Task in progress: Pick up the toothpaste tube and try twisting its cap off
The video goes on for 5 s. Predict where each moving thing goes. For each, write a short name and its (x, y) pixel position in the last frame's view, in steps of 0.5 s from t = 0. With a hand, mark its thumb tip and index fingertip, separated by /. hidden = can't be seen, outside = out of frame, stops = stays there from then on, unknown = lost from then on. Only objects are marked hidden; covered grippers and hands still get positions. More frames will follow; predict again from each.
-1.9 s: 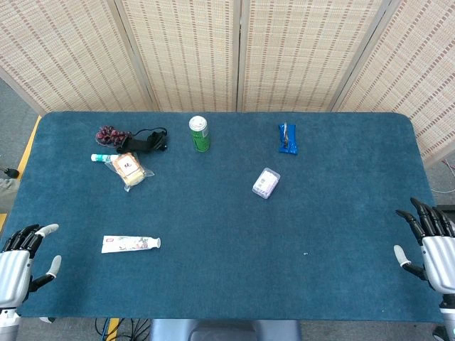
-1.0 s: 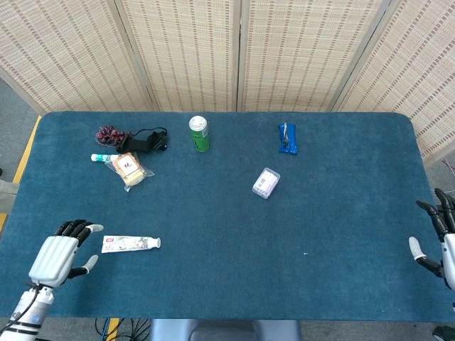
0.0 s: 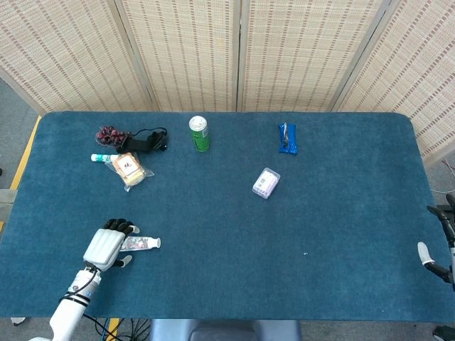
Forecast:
white toothpaste tube: (131, 244) (131, 243) (131, 240) (131, 240) (131, 241) (131, 240) (131, 235) (145, 232) (166, 230) (180, 228) (188, 228)
left robot hand: (130, 257)/(138, 231) (129, 254)/(136, 229) (126, 250)/(133, 227) (128, 251)/(134, 229) (130, 250)/(137, 231) (131, 248)/(137, 231) (131, 243)/(135, 227) (144, 239)/(147, 224) (165, 237)/(169, 222) (180, 234)/(185, 220) (189, 234)/(193, 220)
right robot hand: (420, 244)/(428, 207) (422, 245)/(429, 208) (422, 245)/(430, 208) (423, 246)/(431, 209) (425, 246)/(433, 209) (425, 246)/(432, 210) (411, 244)/(415, 208) (365, 242)/(358, 208) (309, 245)/(291, 215) (268, 249)/(245, 224) (244, 250)/(219, 228)

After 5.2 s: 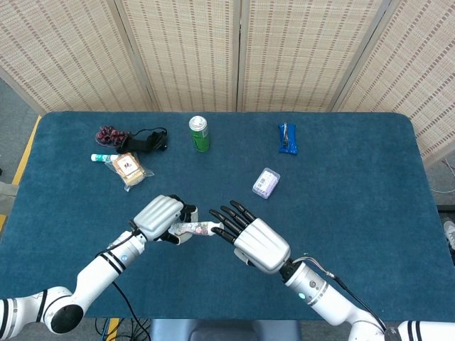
white toothpaste tube: (190, 229) (187, 229) (185, 228) (185, 228) (185, 227) (186, 229) (186, 233) (181, 229) (177, 225) (171, 222) (191, 227)
left robot hand: (191, 234)/(195, 220) (190, 233)/(193, 218) (189, 232)/(192, 218) (189, 232)/(191, 217) (188, 232)/(191, 218) (189, 233)/(191, 219) (193, 239)/(195, 224) (186, 233)/(188, 220) (173, 229)/(177, 217) (160, 229)/(170, 215) (161, 223)/(176, 191)
right robot hand: (237, 251)/(212, 229) (238, 248)/(215, 227) (240, 246)/(219, 224) (242, 245)/(221, 224) (243, 245)/(223, 223) (245, 242)/(226, 220) (242, 242)/(223, 219) (264, 232)/(245, 207) (311, 224)/(297, 195) (331, 220)/(319, 189) (341, 220)/(330, 188)

